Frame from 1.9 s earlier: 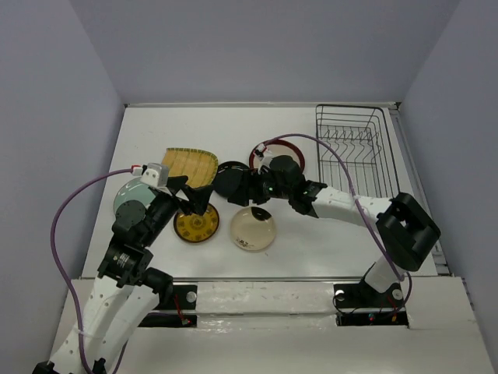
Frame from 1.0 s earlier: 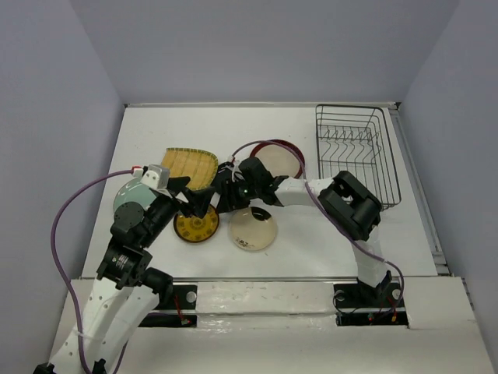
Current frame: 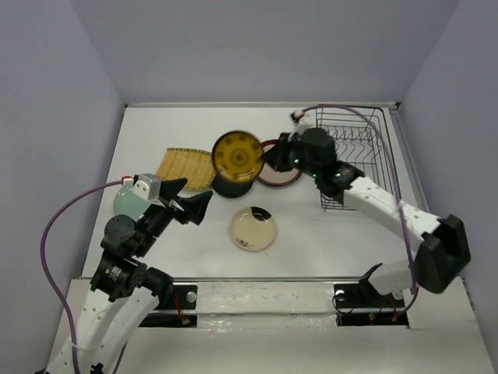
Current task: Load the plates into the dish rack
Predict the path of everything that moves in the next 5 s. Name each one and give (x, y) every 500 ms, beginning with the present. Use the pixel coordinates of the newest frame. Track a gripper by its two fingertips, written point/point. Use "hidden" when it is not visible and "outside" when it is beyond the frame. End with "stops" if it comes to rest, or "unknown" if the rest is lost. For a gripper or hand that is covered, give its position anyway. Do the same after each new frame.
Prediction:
yellow patterned round plate: (238, 157) (366, 129) hidden hidden hidden (372, 142) stops
robot's left gripper: (187, 178)/(211, 190) (190, 185)/(212, 200) (189, 188)/(212, 205) (189, 188)/(211, 204) (189, 188)/(212, 204) (189, 188)/(212, 203) (190, 186)/(214, 200) (188, 184)/(213, 195) stops
robot's right gripper: (264, 154)/(264, 154) (400, 132)/(400, 132) (408, 126)/(408, 126) (397, 132)/(397, 132) (391, 137)/(391, 137) (387, 133)/(395, 133) (285, 153)/(294, 151) (251, 195)/(260, 197) (248, 191)/(255, 195) (246, 188)/(249, 190) (248, 188)/(248, 188)

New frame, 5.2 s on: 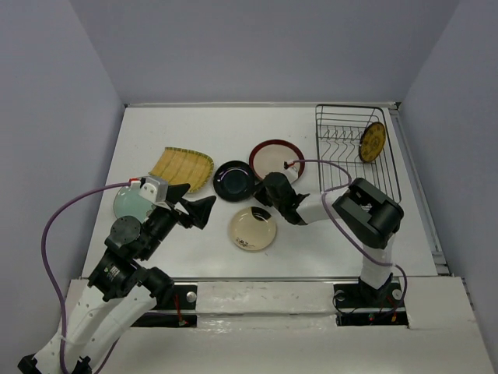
small black plate: (234, 181) (254, 162) (325, 114) hidden hidden hidden (365, 141) stops
robot's left gripper: (191, 184)/(215, 195) (190, 184)/(215, 195) (188, 185)/(212, 198) (189, 186)/(213, 200) (189, 186)/(213, 200) (190, 186)/(214, 200) (191, 186)/(215, 199) (194, 186)/(217, 199) (210, 191)/(233, 198) (224, 208)/(244, 209) (221, 229)/(237, 226)
robot's right gripper: (251, 188)/(251, 188) (265, 173)/(265, 173) (366, 120)/(366, 120) (393, 121)/(393, 121) (389, 125)/(389, 125) (383, 130)/(383, 130) (377, 136)/(380, 136) (367, 136)/(375, 137) (306, 160)/(314, 160) (302, 176)/(309, 175) (300, 180)/(306, 179)

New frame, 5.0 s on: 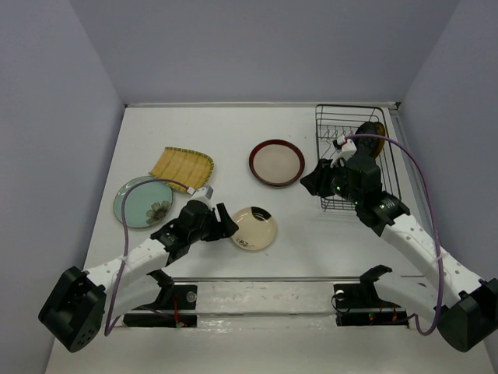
cream plate with dark patch: (253, 228) (253, 228) (255, 228) (256, 224) (259, 215) (273, 191) (337, 116) hidden (360, 131) (357, 142) (356, 142)
robot's left gripper: (221, 229)/(237, 226) (229, 228)/(236, 227) (232, 226)/(234, 226) (234, 218)/(234, 218) (236, 210)/(236, 210) (224, 185)/(244, 192) (212, 187)/(235, 196) (209, 186)/(233, 195) (210, 186)/(234, 195) (213, 189)/(237, 196) (227, 193)/(249, 195)
robot's right gripper: (300, 180)/(306, 179) (296, 183)/(303, 182) (287, 191)/(293, 189) (273, 207)/(286, 201) (269, 212)/(276, 207) (277, 188)/(277, 188) (360, 119)/(360, 119) (385, 124)/(385, 124) (377, 129)/(377, 129) (362, 133)/(378, 134) (335, 132)/(357, 137)

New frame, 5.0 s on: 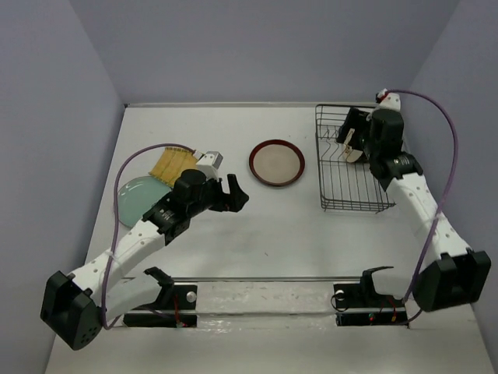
red-rimmed plate: (277, 163) (277, 163) (277, 163) (277, 163) (277, 164) (262, 182) (265, 185) (278, 178) (330, 126) (349, 116) (357, 117)
robot's left gripper: (226, 193)/(248, 196) (239, 186)/(260, 182) (238, 168)/(256, 162) (251, 161)/(259, 158) (252, 162)/(252, 162) (235, 176)/(235, 176) (236, 170)/(236, 170) (229, 176)/(244, 175) (205, 176)/(228, 182) (202, 179)/(225, 188) (202, 179)/(225, 188)
robot's right gripper: (339, 129)/(362, 134) (302, 177)/(318, 177) (300, 183)/(314, 180) (297, 187)/(311, 184) (294, 190)/(308, 187) (286, 186)/(300, 184) (282, 183)/(297, 181) (285, 178)/(287, 178) (343, 120)/(347, 121) (370, 103)/(375, 103) (368, 111)/(373, 111)

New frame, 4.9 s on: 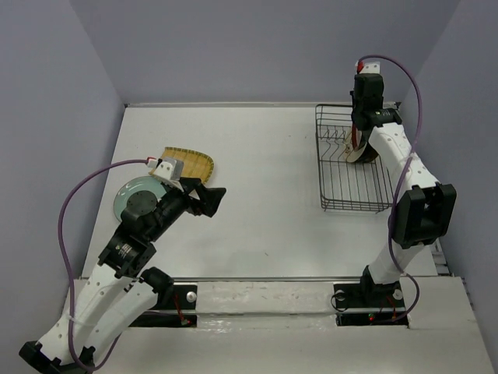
red-rimmed plate: (358, 117) (355, 119) (353, 124) (350, 134) stops
green flower plate: (143, 202) (143, 202) (143, 202) (143, 202) (143, 202) (143, 202) (143, 202) (143, 202) (143, 197) (144, 188) (137, 196)
robot's left gripper: (202, 179)/(225, 188) (202, 179)/(225, 188) (202, 180)/(225, 188) (202, 180)/(226, 188) (202, 180)/(226, 184) (175, 180)/(197, 173) (127, 212)/(140, 190) (125, 234)/(133, 210) (124, 225)/(130, 203) (127, 208)/(127, 208) (118, 209)/(118, 209)
robot's right gripper: (369, 111)/(374, 111) (366, 111)/(371, 110) (362, 115)/(366, 115) (355, 126)/(359, 126) (344, 124)/(369, 126) (306, 123)/(331, 124) (264, 162)/(285, 158) (265, 169)/(285, 165) (265, 172)/(284, 167) (265, 171)/(284, 166) (262, 173)/(280, 169)

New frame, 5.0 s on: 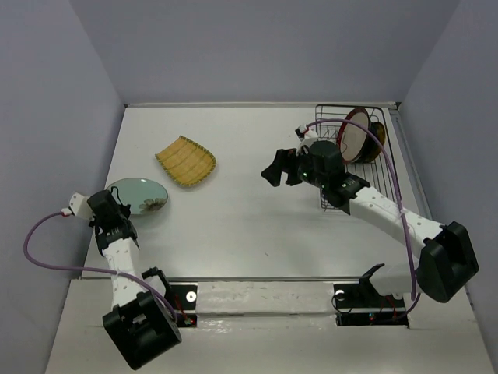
green flower plate: (136, 196) (145, 182) (178, 156) (217, 157) (251, 159) (318, 130) (355, 105) (358, 111) (355, 118) (351, 129) (343, 137)
robot's left gripper: (117, 209)/(117, 209) (125, 194)/(125, 194) (148, 161)/(148, 161) (190, 161)/(190, 161) (206, 165)/(210, 163) (221, 169)/(236, 174) (222, 181)/(242, 193) (218, 180)/(239, 192) (216, 179)/(238, 191) (213, 178)/(236, 189) (203, 175)/(228, 180)
robot's right gripper: (261, 173)/(280, 169) (244, 179)/(260, 175) (236, 167)/(251, 162) (236, 165)/(251, 161) (259, 165)/(260, 165) (338, 134)/(340, 135) (375, 101)/(378, 101) (367, 115)/(370, 115) (368, 117)/(371, 117) (361, 126)/(363, 126) (353, 136)/(356, 136)

